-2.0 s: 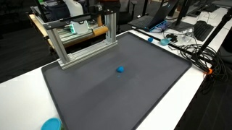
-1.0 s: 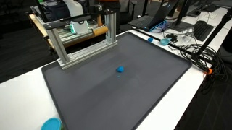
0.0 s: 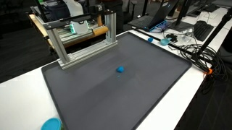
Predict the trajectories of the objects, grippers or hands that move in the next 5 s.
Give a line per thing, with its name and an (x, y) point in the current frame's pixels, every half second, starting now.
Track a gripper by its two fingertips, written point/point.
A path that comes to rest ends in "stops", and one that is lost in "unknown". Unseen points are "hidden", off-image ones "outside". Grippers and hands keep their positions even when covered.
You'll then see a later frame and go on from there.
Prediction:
gripper: outside (89, 1)/outside (91, 5)/(105, 3) (92, 3)/(105, 1) (92, 4)/(105, 1) (92, 7)/(105, 4) (92, 8)/(105, 6) (92, 9)/(105, 6) (92, 9)/(105, 6) (93, 10)/(105, 7) (94, 11)/(103, 9)

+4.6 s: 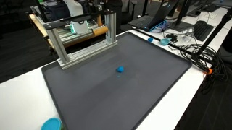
wooden roller with handle: (100, 27) (100, 27) (100, 27) (100, 27) (100, 27) (102, 22) (103, 19) (108, 31) (117, 39) (122, 53) (121, 57)
gripper: (93, 10)/(105, 8) (94, 11)/(103, 10) (95, 11)/(103, 10) (95, 11)/(102, 10) (95, 12)/(101, 10) (95, 4)/(102, 3) outside (99, 7)/(108, 6) (111, 18)/(120, 16) (117, 38)/(124, 35) (116, 43)/(123, 39)

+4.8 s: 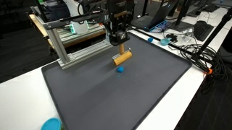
wooden roller with handle: (122, 55) (120, 59) (119, 61) (120, 62) (120, 64) stops
gripper: (116, 40)/(123, 37) (115, 45)/(122, 42) (114, 47)/(121, 44) (117, 48)/(124, 45) (117, 50)/(124, 47) (117, 51)/(124, 49) (118, 53)/(124, 51) stops

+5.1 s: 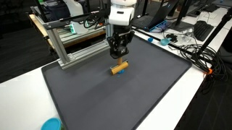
wooden roller with handle: (120, 66) (119, 66) (119, 65) (118, 65) (118, 65) (118, 65) (120, 66) (122, 68) (125, 72) (126, 73) (124, 71)
blue play dough: (121, 71) (120, 70) (120, 70) (119, 69) (119, 69) (119, 69) (121, 70) (123, 72) (126, 73) (128, 74) hidden
gripper: (116, 54)/(123, 51) (117, 54)/(123, 51) (116, 54)/(123, 52) (116, 54)/(122, 52) (116, 55)/(123, 52) (118, 55)/(124, 52) (119, 56)/(126, 53) (121, 56)/(127, 53) (126, 61)/(132, 58) (125, 61)/(132, 58) (122, 58)/(129, 55)

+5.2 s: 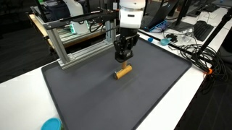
wooden roller with handle: (123, 70) (119, 65) (117, 64) (117, 64) (116, 66) (115, 62) (115, 56) (114, 50) (113, 49) (112, 48) (120, 49)
gripper: (121, 57)/(128, 54) (116, 53)/(122, 50) (116, 53)/(122, 50) (116, 53)/(122, 50) (113, 54)/(121, 52) (112, 55)/(120, 53) (113, 46)/(119, 44) (115, 36)/(118, 33) (114, 30)/(115, 26) (116, 33)/(116, 28) (121, 28)/(118, 25)

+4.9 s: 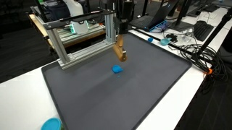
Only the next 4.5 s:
wooden roller with handle: (120, 49) (121, 48) (119, 54) (116, 61) (116, 64) (117, 66) (117, 67) stops
gripper: (121, 29)/(119, 26) (120, 31)/(116, 27) (116, 39)/(113, 35) (114, 47)/(111, 42) (115, 52)/(112, 47) (115, 55)/(112, 50) (118, 55)/(114, 51) (118, 56)/(115, 51) (118, 55)/(114, 50) (116, 57)/(113, 52)

